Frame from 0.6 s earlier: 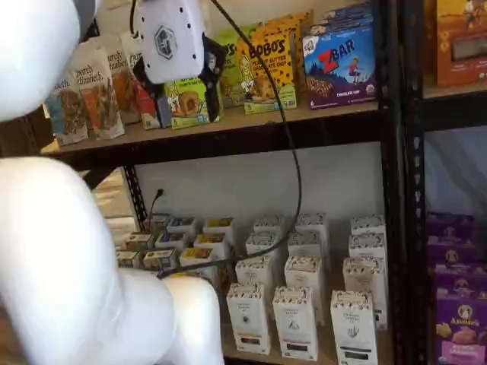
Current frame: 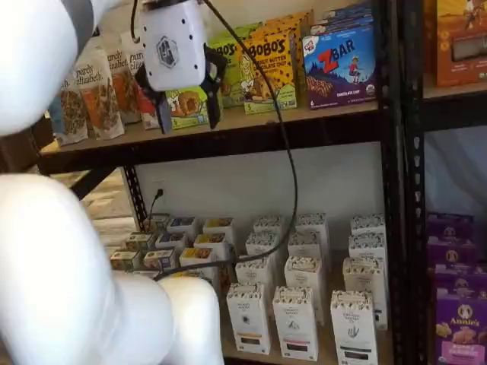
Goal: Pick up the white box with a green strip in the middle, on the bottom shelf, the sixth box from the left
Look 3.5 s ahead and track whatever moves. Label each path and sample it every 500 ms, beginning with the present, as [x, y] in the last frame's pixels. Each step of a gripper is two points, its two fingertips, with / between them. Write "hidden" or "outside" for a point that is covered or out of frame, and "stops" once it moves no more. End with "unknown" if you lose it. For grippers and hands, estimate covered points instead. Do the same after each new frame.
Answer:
gripper: [167, 123]/[211, 120] [195, 162]/[237, 156] [212, 193]/[252, 190] [225, 229]/[264, 227] [236, 262]/[272, 261] [247, 290]/[282, 292] [270, 318]/[304, 321] [293, 329]/[326, 331]

